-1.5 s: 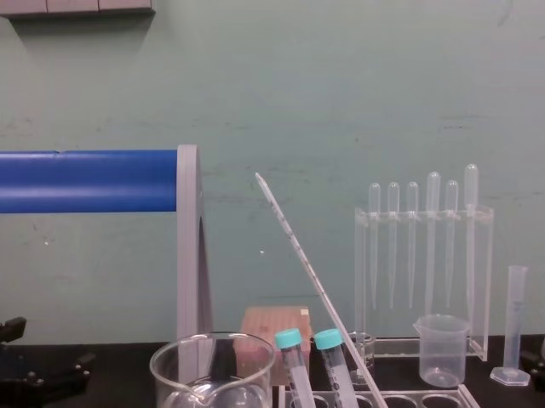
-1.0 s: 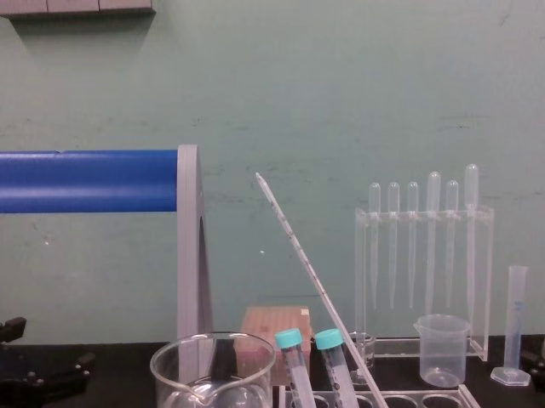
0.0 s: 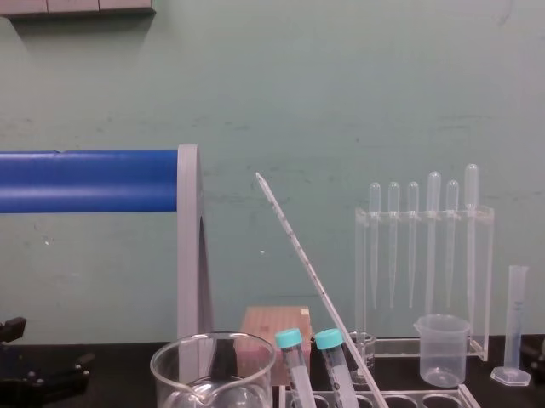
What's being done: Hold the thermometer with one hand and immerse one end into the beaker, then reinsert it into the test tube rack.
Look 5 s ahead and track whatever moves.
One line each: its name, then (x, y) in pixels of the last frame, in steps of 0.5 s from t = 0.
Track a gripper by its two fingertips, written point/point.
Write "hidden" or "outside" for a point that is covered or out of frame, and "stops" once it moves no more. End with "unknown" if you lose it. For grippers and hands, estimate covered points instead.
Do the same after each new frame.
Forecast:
glass thermometer with red bulb: (340, 326) (340, 326) (340, 326) (340, 326) (340, 326) (341, 326) (342, 325) (344, 308) (347, 227) (328, 111) (256, 47)
right black gripper: outside outside (324, 218)/(366, 207) (287, 251)/(332, 236) (266, 254)/(312, 237) (270, 253)/(303, 239) (280, 250)/(297, 242) (291, 229)/(296, 226) (306, 140)/(312, 138) (314, 33)/(320, 33) outside

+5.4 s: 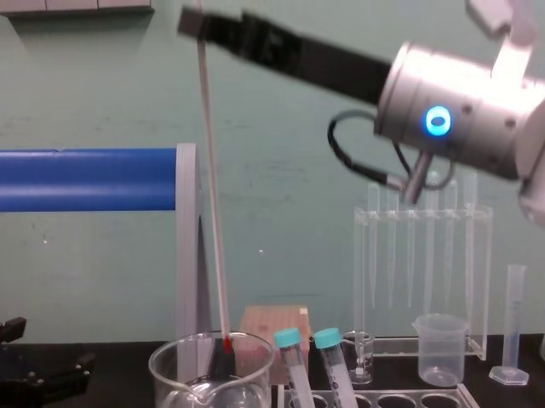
glass thermometer with red bulb: (210, 151) (205, 192) (207, 247) (209, 274) (209, 281) (209, 286) (208, 291) (208, 296) stops
right black gripper: (183, 21)/(190, 23) (183, 84)/(192, 83) (183, 150)/(192, 148) (185, 176)/(193, 173) (182, 185)/(192, 182) (182, 190)/(192, 186) (181, 195)/(191, 192) (181, 201)/(190, 198) stops

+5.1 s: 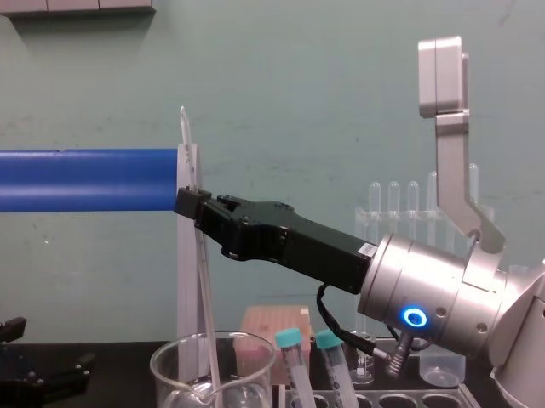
glass thermometer with red bulb: (207, 296) (208, 297) (206, 298) (206, 298) (207, 262) (244, 106) (368, 59) (391, 164) (394, 229) (383, 266) (373, 303)
right black gripper: (179, 201)/(188, 198) (180, 201)/(189, 199) (179, 203)/(188, 201) (179, 203)/(188, 201) (182, 165)/(191, 163) (196, 24)/(204, 23) outside (377, 103)/(384, 102) (368, 127)/(375, 126) (352, 168)/(359, 166) (336, 209)/(344, 206)

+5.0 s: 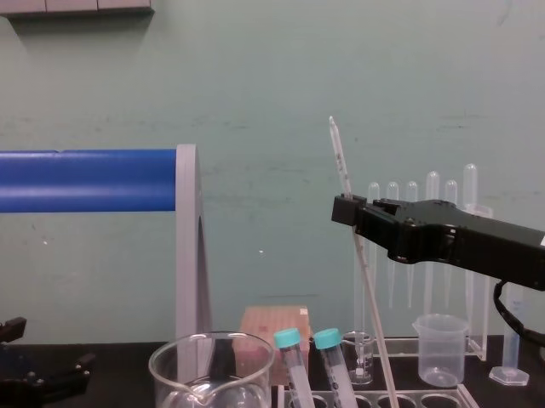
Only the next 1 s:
glass thermometer with red bulb: (373, 303) (373, 302) (353, 321)
right black gripper: (336, 209)/(344, 206) (327, 210)/(346, 202) (316, 213)/(353, 199)

